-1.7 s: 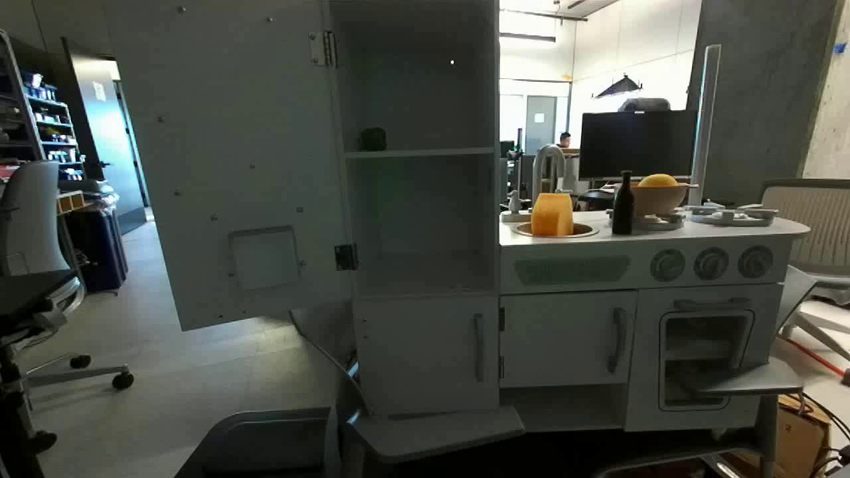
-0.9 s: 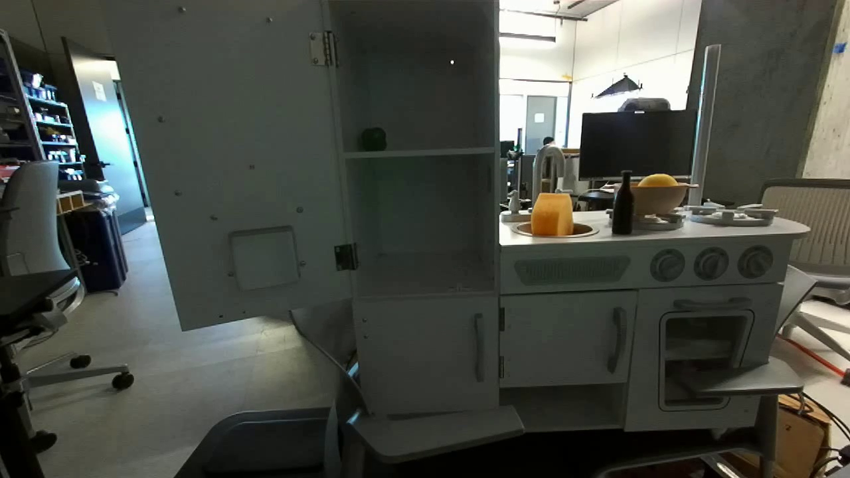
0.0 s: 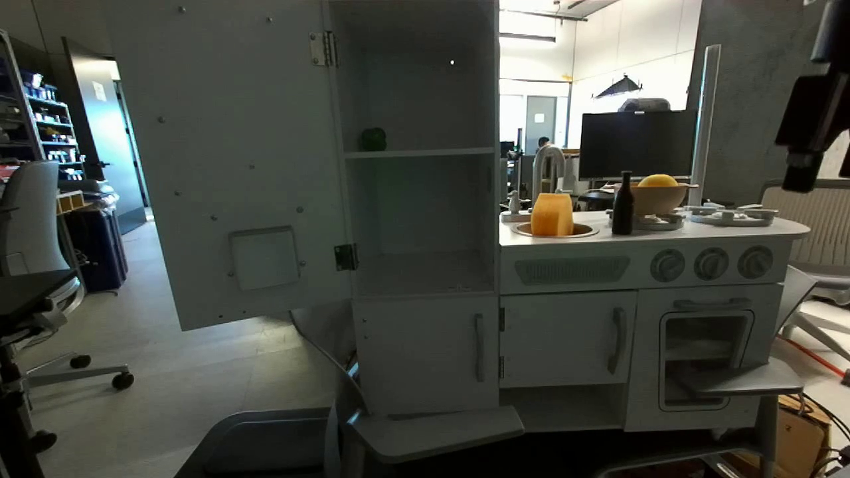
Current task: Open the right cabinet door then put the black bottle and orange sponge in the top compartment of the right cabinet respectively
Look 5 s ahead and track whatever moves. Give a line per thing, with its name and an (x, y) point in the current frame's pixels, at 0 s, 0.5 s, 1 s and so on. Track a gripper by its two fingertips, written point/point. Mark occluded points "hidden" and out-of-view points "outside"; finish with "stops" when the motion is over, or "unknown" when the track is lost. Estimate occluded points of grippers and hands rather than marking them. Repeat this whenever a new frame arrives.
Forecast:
gripper: outside/(801, 190) (771, 260)/(721, 272) (727, 327)/(675, 334) (682, 340)/(631, 342) (657, 344)/(609, 345) (648, 340)/(601, 341) (635, 341)/(606, 342) (623, 343)/(615, 343) (626, 347)/(618, 347) (630, 356)/(621, 356) (630, 414)/(596, 410)

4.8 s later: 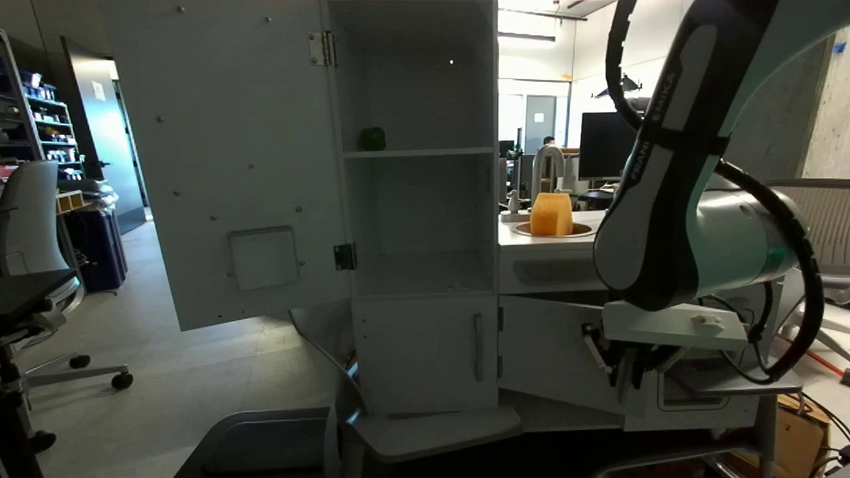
gripper: (634, 381)/(616, 379) (616, 449)/(556, 446) (604, 446)/(527, 451) (655, 305)/(587, 326) (734, 151)/(671, 166) (729, 134)/(673, 147) (682, 192)/(632, 203) (657, 216)/(611, 224) (643, 217)/(597, 222) (638, 217)/(593, 222) (625, 223)/(600, 225)

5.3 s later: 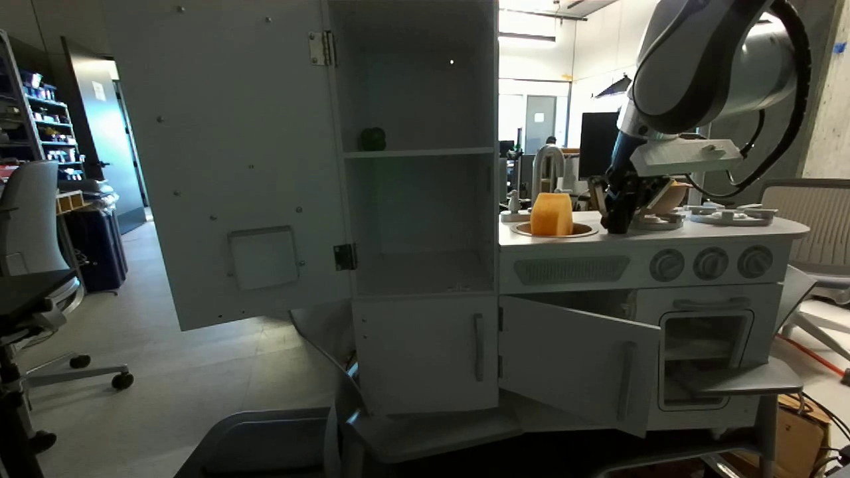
small white cabinet door: (575, 362) (575, 362) (575, 362) (575, 361) (575, 360) (574, 356) (572, 362) (550, 375) (530, 385) stops
black bottle: (620, 206) (663, 211) (766, 262) (722, 288) (679, 315) (676, 308) (673, 315) (636, 348) (606, 373) (622, 346) (619, 334)
gripper: (624, 224)/(606, 226) (666, 228)/(647, 232) (766, 284)/(745, 290) (738, 311)/(717, 317) (684, 331)/(664, 336) (682, 325)/(663, 330) (680, 331)/(662, 338) (645, 368)/(628, 377) (608, 388)/(590, 398) (633, 352)/(616, 359) (624, 357)/(607, 362)

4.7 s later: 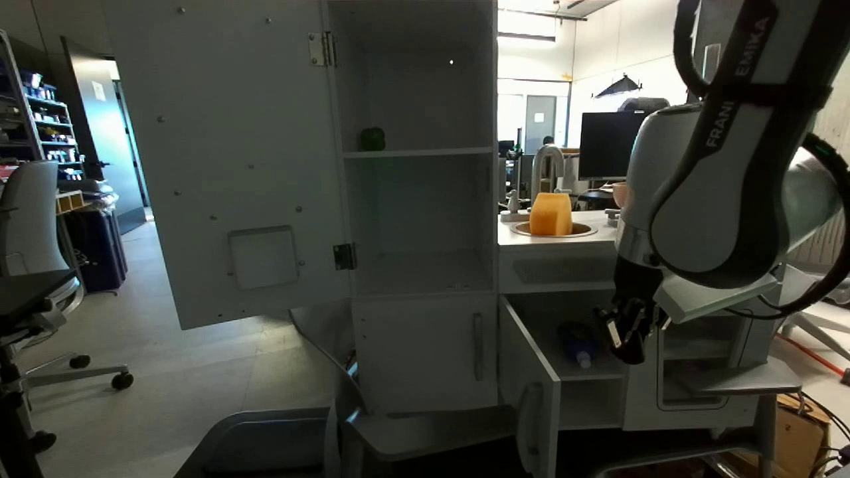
black bottle: (630, 333) (609, 334) (589, 334) (571, 336) (563, 345) hidden hidden hidden hidden hidden hidden
gripper: (636, 347)/(619, 354) (614, 367)/(597, 372) (594, 355)/(578, 361) (573, 339)/(559, 346) (563, 352)/(550, 360) (550, 349)/(537, 357) (558, 338)/(532, 356) (563, 329)/(530, 351) (565, 330)/(533, 354) (566, 329)/(539, 361) (611, 296)/(592, 333)

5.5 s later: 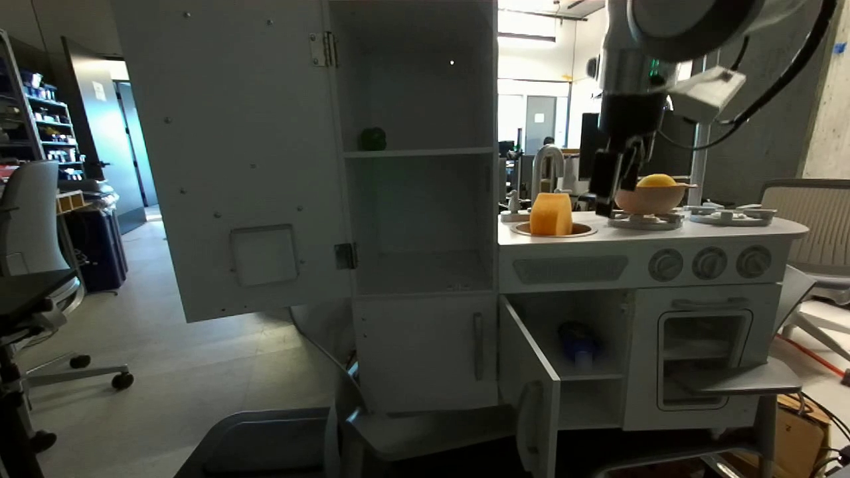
orange sponge: (551, 216) (551, 216) (551, 216) (551, 216) (550, 217) (549, 218) (550, 218) (554, 218) (564, 211) (605, 205) (651, 199)
gripper: (628, 188)/(605, 213) (624, 156)/(587, 166) (585, 201)/(541, 204) (581, 189)/(537, 190) (578, 207)/(534, 207) (573, 212)/(529, 211) (572, 224)/(529, 224) (563, 230)/(543, 230) (566, 219)/(560, 220) (582, 182)/(576, 184) (620, 176)/(615, 177)

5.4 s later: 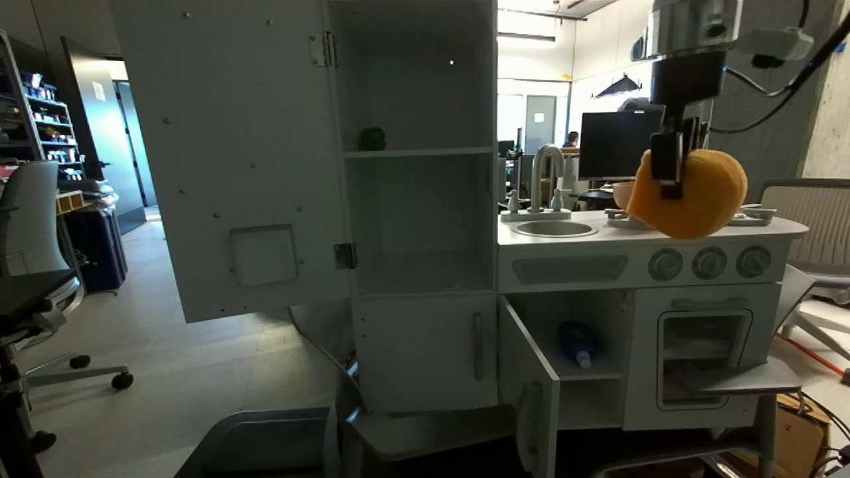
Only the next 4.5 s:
orange sponge: (688, 194) (692, 232) (697, 270) (679, 348) (638, 370) (601, 349) (579, 346) (567, 354) stops
gripper: (677, 200)/(674, 202) (696, 264)/(693, 268) (683, 275)/(680, 279) (670, 350)/(666, 355) (626, 363)/(621, 368) (592, 343)/(587, 348) (573, 339)/(568, 343) (557, 351)/(553, 355) (554, 353)/(550, 356) (549, 350)/(545, 353)

